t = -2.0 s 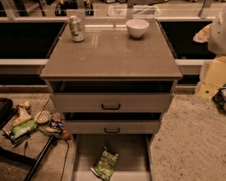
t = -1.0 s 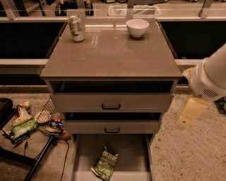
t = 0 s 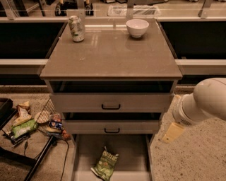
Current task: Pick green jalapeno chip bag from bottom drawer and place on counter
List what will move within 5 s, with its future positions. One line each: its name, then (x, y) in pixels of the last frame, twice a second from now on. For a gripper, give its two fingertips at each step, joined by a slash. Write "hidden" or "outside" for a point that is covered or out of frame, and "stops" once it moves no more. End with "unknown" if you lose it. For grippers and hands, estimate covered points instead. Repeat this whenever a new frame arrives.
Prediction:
green jalapeno chip bag: (106, 164) (106, 164) (106, 164) (106, 164) (106, 164) (106, 164) (106, 164) (105, 164) (105, 164) (102, 163) (100, 159)
robot gripper: (163, 142)/(176, 97) (161, 146)/(172, 101) (150, 163)/(161, 121) (136, 179)/(149, 140) (121, 180)/(135, 148) (111, 180)/(124, 151) (111, 180)/(123, 152) (102, 180)/(112, 151) (96, 180)/(105, 153) (92, 177)/(99, 155) (92, 163)/(94, 152)

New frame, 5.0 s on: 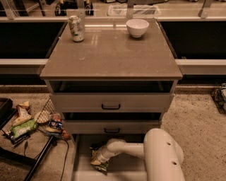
green jalapeno chip bag: (100, 159) (100, 159) (97, 156) (99, 149) (99, 151) (102, 146) (110, 126) (109, 125) (110, 110) (115, 85) (124, 53)
robot gripper: (92, 163)/(94, 152) (92, 163)/(93, 153) (90, 158)/(92, 152) (91, 149)/(93, 144) (92, 148)/(94, 144) (95, 141)/(97, 138) (102, 119)/(105, 115) (101, 119)/(103, 114) (101, 103)/(104, 97) (104, 76)/(107, 70) (111, 43)/(114, 38)

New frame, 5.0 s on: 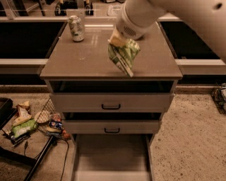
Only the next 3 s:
green jalapeno chip bag: (124, 53) (120, 42) (119, 37) (118, 39) (105, 55) stops
robot gripper: (111, 43)/(114, 38) (111, 34)/(114, 30) (112, 29)/(114, 25) (110, 31)/(112, 27) (109, 40)/(113, 21) (110, 44)/(117, 12) (114, 31)/(125, 2)

